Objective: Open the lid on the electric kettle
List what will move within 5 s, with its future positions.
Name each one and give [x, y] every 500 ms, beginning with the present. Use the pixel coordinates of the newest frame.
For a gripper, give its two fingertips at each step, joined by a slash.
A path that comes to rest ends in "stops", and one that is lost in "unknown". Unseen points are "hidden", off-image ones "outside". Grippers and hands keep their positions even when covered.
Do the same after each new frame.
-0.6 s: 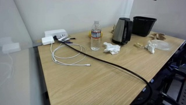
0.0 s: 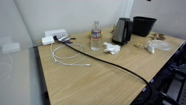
gripper: outside/[149, 0] [145, 0]/[138, 2] [132, 5]/[131, 6] [128, 10]/[128, 10] [125, 13]/[125, 14] [125, 16]/[125, 16] [125, 17]/[125, 17] stops

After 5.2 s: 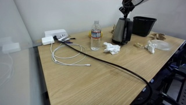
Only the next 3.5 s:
round black kettle lid: [125, 19] [125, 19] [125, 19] [126, 16] [128, 13] stops
gripper: [125, 17]/[125, 17] [125, 17]/[125, 17] [125, 17]/[125, 17] [127, 15]/[127, 15] [130, 0]/[130, 0] outside outside outside

